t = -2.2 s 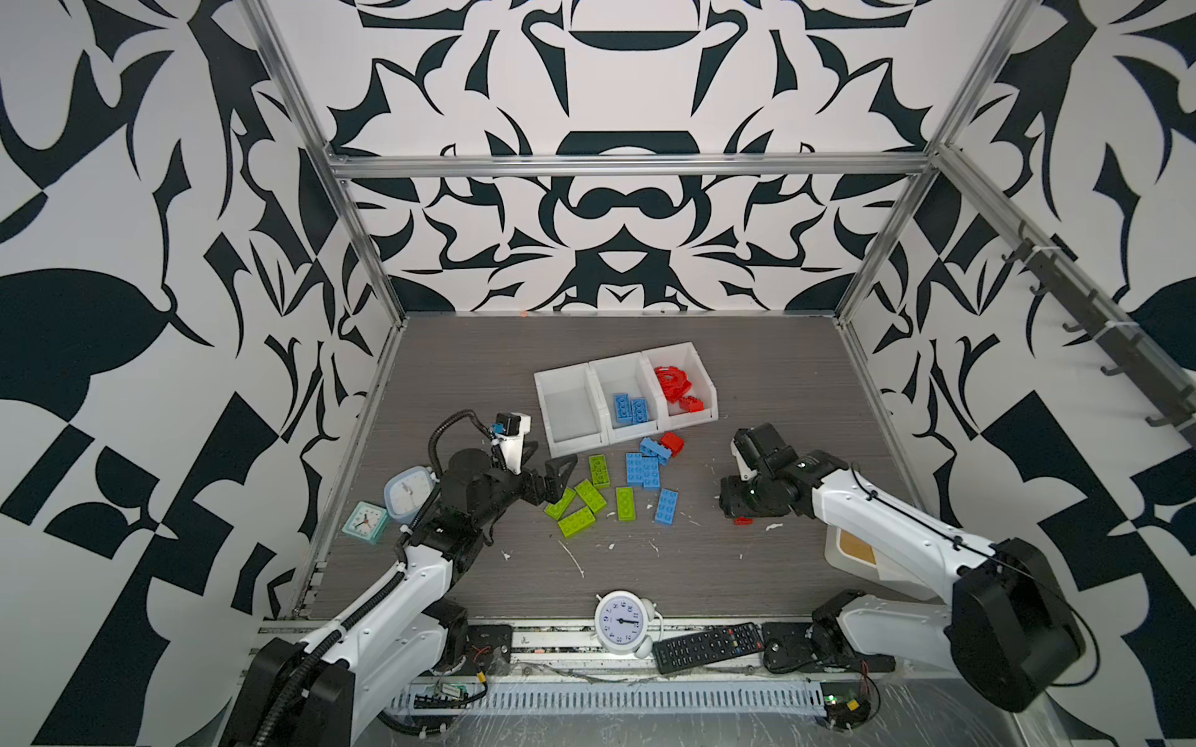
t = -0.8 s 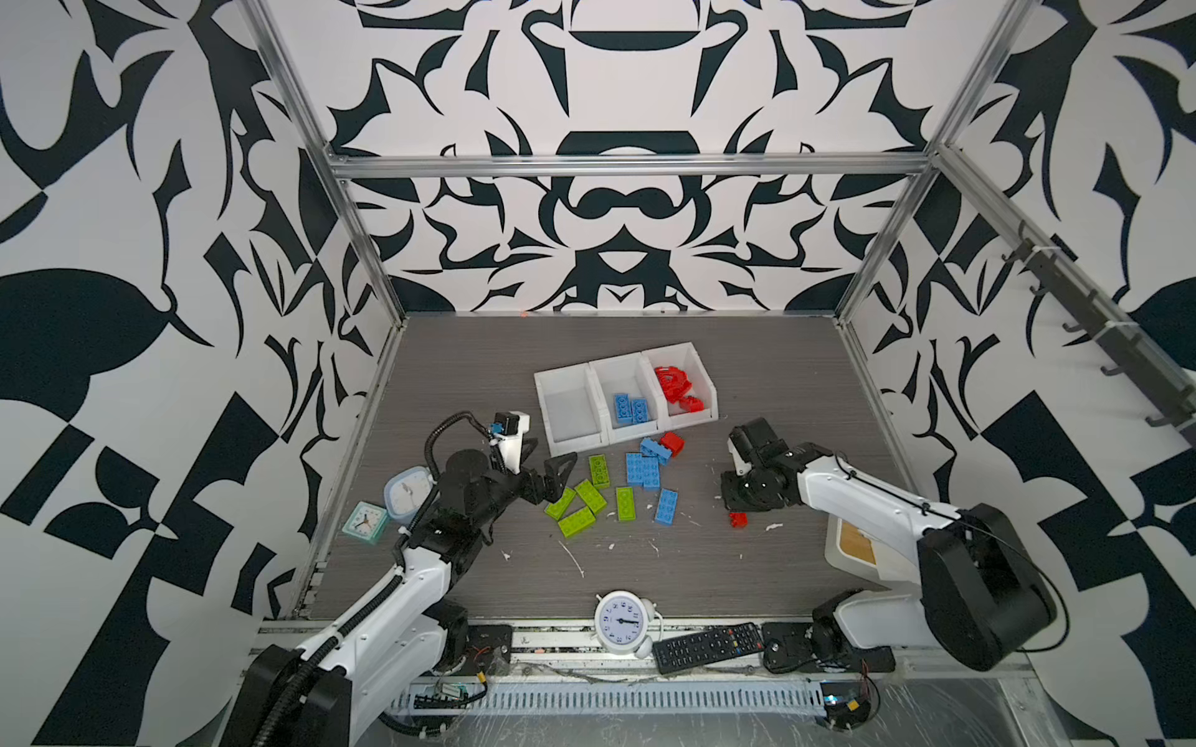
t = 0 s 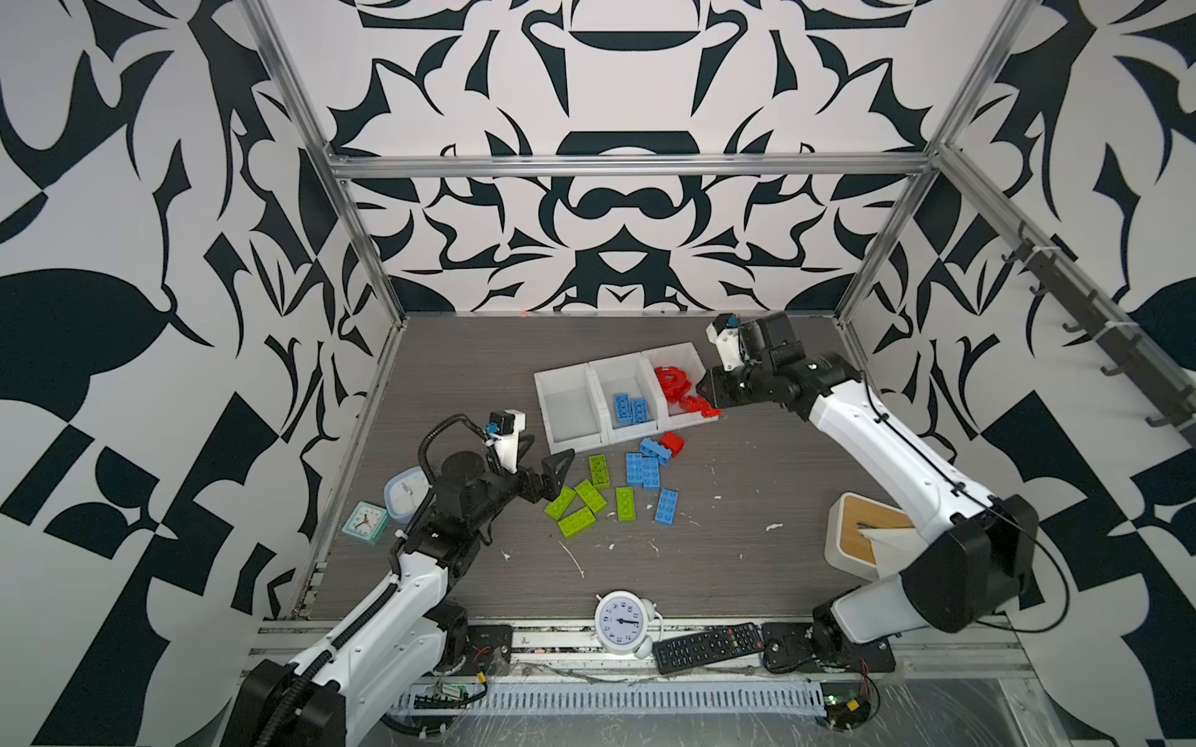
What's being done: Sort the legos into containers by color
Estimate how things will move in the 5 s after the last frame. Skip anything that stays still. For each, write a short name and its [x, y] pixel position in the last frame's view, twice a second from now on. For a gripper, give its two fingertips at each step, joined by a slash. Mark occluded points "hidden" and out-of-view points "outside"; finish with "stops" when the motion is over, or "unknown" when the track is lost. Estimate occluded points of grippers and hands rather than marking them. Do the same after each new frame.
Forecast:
small red lego brick: [708, 411] [688, 380] [677, 373] [670, 366] stops
robot's right gripper: [697, 389]/[708, 388] [678, 368]/[687, 367] [670, 365]/[679, 364] [663, 365]/[683, 363] [669, 450]/[694, 443] [663, 506]/[690, 498] [654, 509]/[682, 501] [654, 509]/[679, 501] [664, 510]/[680, 506] [672, 506]/[687, 502] [660, 459]/[675, 454]

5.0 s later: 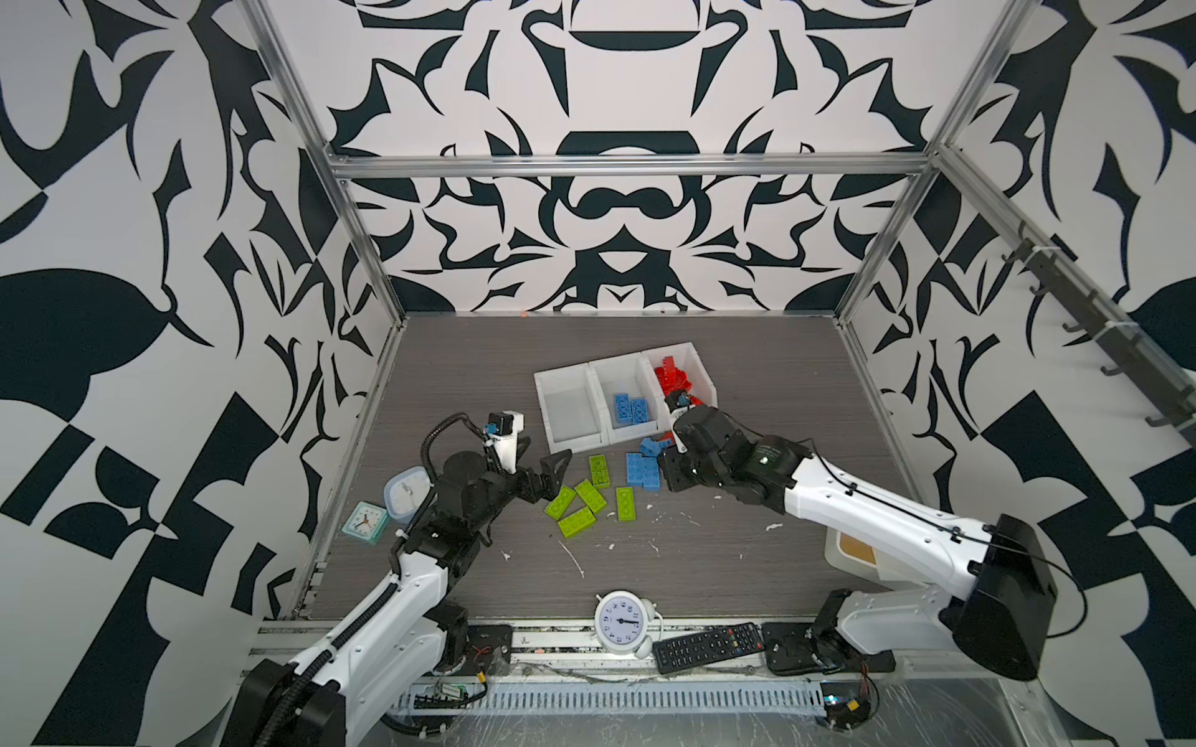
blue lego brick: hidden [639, 383] [622, 402] hidden [622, 407] stops
robot's right gripper: [660, 459]/[675, 454] [635, 388]/[650, 383] [621, 398]/[635, 393] [616, 404]/[630, 399] [609, 404]/[633, 395] [630, 431]/[654, 421] [656, 475]/[680, 467] [648, 488]/[672, 480] [646, 495]/[669, 486] [643, 489]/[664, 482] [659, 490]/[673, 485]

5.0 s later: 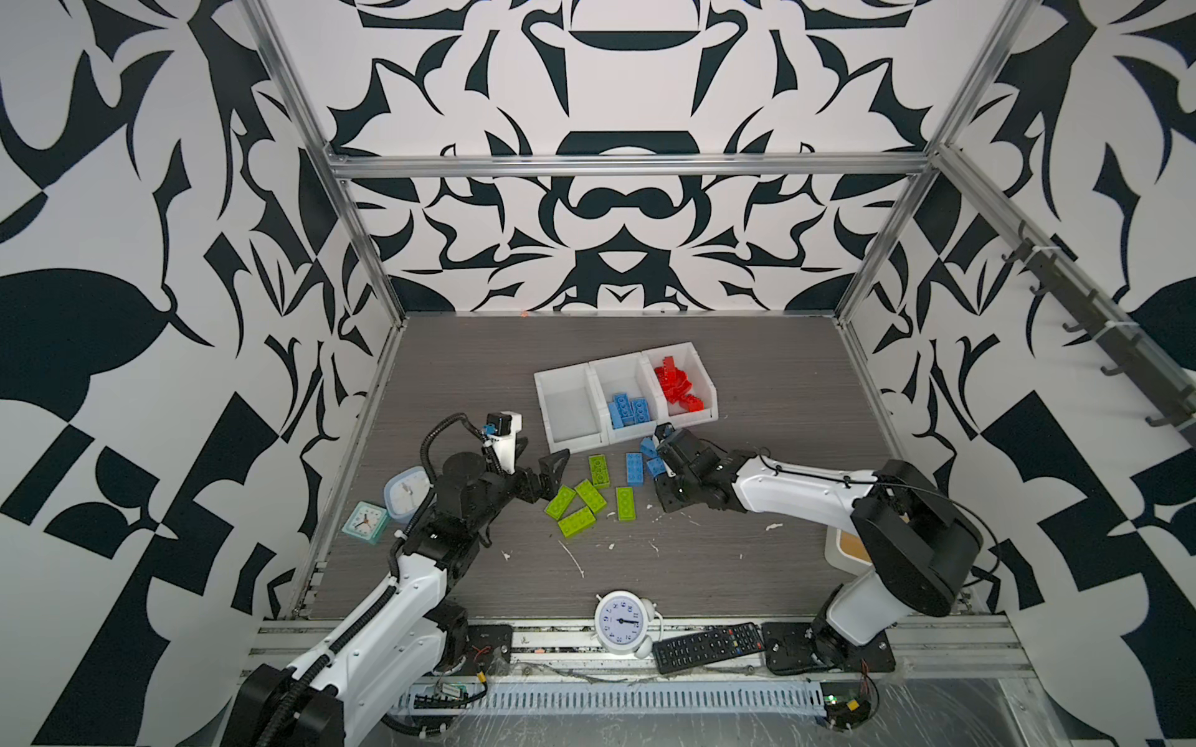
blue lego brick: [658, 471] [656, 461] [643, 432] [631, 404] [622, 394] [619, 403] stops
robot's right gripper: [660, 491]/[674, 486] [666, 491]/[680, 486] [657, 459]/[671, 453] [640, 415]/[654, 410] [621, 402]/[634, 397] [617, 406]/[640, 399] [640, 409]/[662, 401] [681, 442]/[703, 434] [676, 452]/[697, 444] [668, 454]/[690, 446] [663, 448]/[684, 439]

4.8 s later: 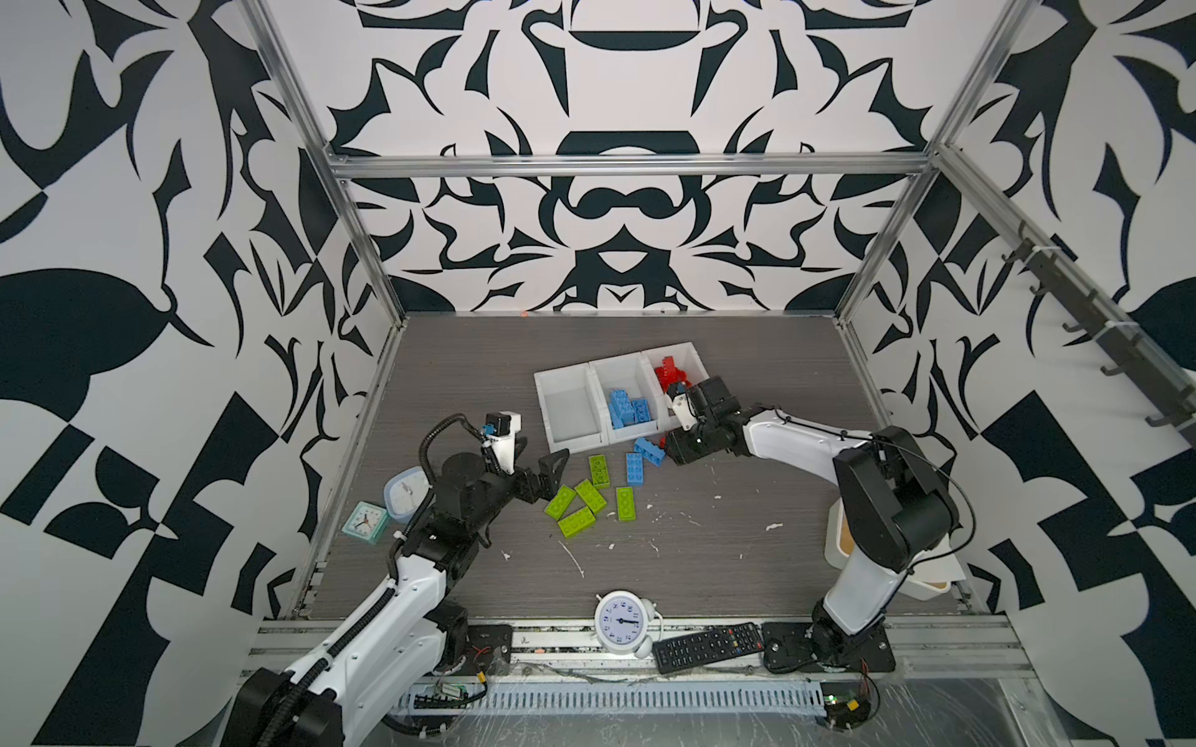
rounded red lego piece: [671, 443] [672, 444] [676, 443] [691, 419] [703, 402] hidden hidden hidden [684, 360] stops
robot's right gripper: [665, 451]/[687, 442] [665, 447]/[681, 440] [671, 452]/[684, 446] [692, 460]/[705, 455] [692, 380]/[705, 376] [681, 359]/[693, 356] [677, 362]/[699, 356] [667, 426]/[686, 415] [663, 458]/[681, 445] [652, 449]/[670, 435] [647, 457]/[662, 444]

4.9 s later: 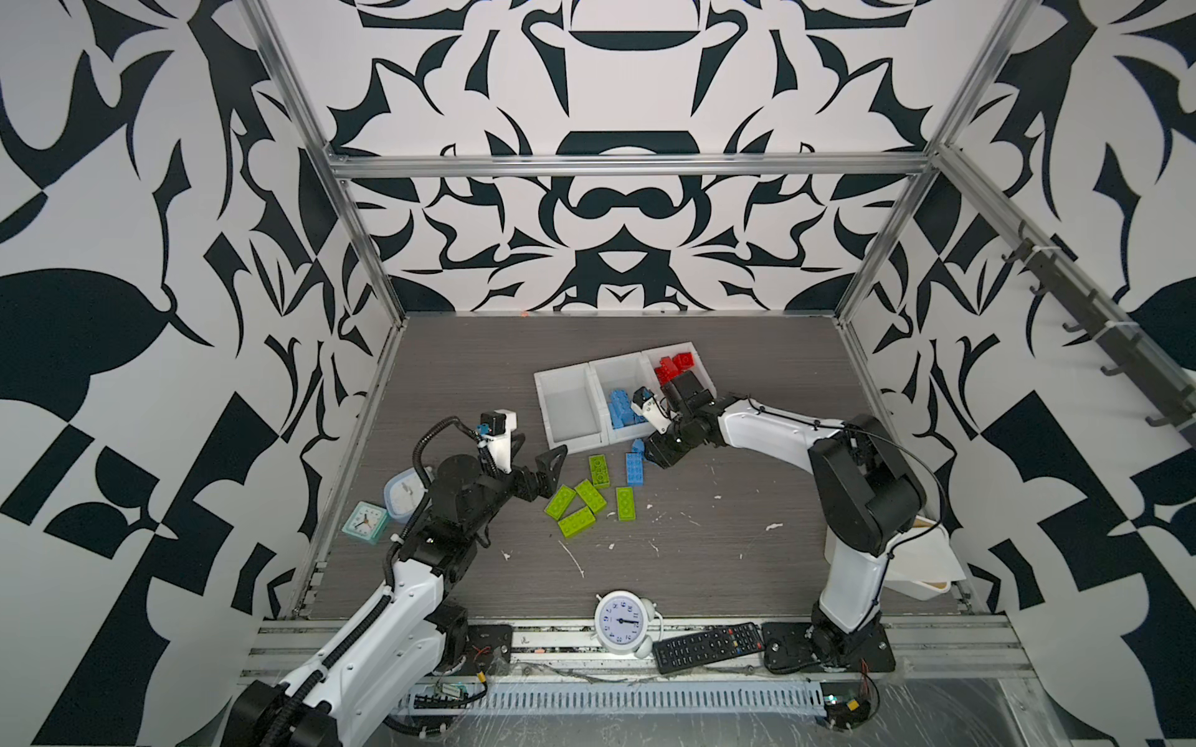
blue lego brick: [647, 450] [647, 448] [656, 447] [668, 448] [653, 427] [632, 411] [619, 400] stops
robot's right gripper: [647, 456]/[663, 443] [649, 458]/[659, 449] [656, 461]/[663, 455] [673, 467]/[682, 461] [650, 410]/[660, 406] [641, 399]/[651, 396] [629, 396]/[653, 390] [630, 460]/[657, 451] [629, 476]/[657, 466] [620, 475]/[646, 465] [625, 475]/[644, 467]

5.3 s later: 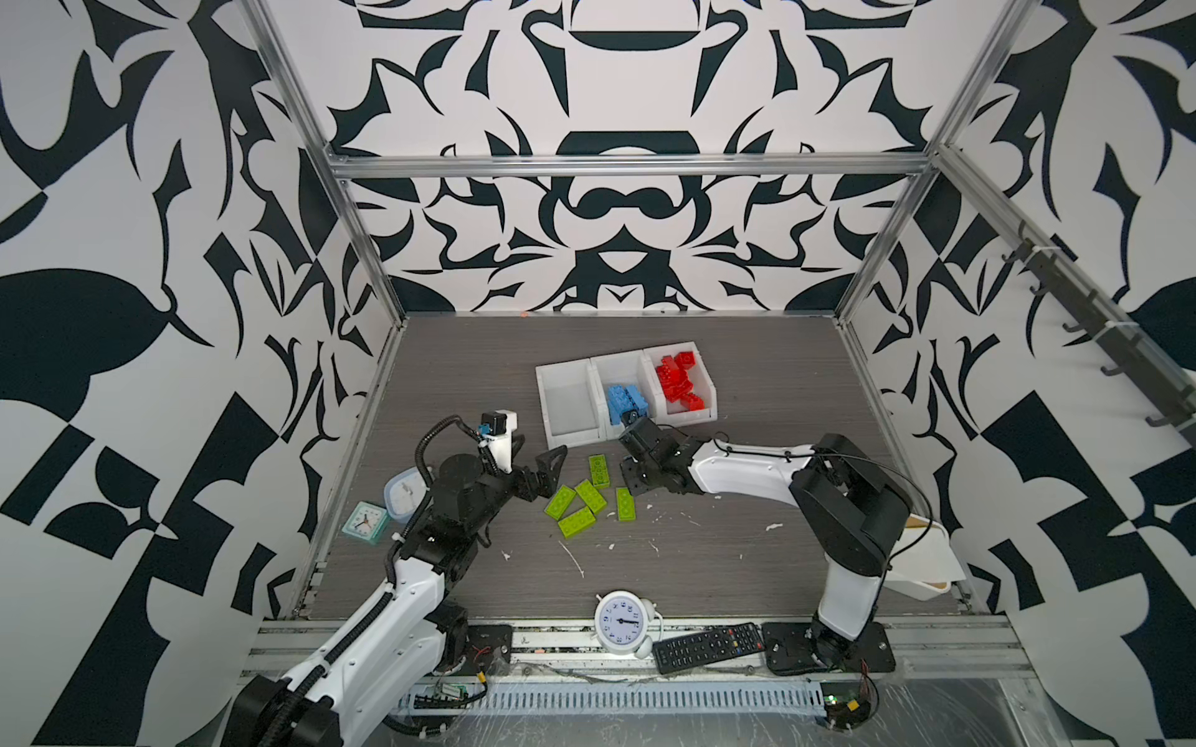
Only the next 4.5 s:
blue lego brick: hidden [647, 431] [639, 400] stops
robot's left gripper: [524, 437]/[565, 449] [525, 438]/[565, 449] [524, 438]/[565, 449] [523, 441]/[565, 451] [557, 455]/[600, 467] [591, 498]/[636, 512] [608, 498]/[648, 508] [623, 503]/[656, 510] [626, 500]/[649, 504] [625, 499]/[641, 502]
robot's right gripper: [629, 474]/[643, 468] [643, 439]/[657, 434] [640, 401]/[653, 396] [631, 399]/[652, 392] [654, 390]/[684, 378] [712, 437]/[747, 427] stops

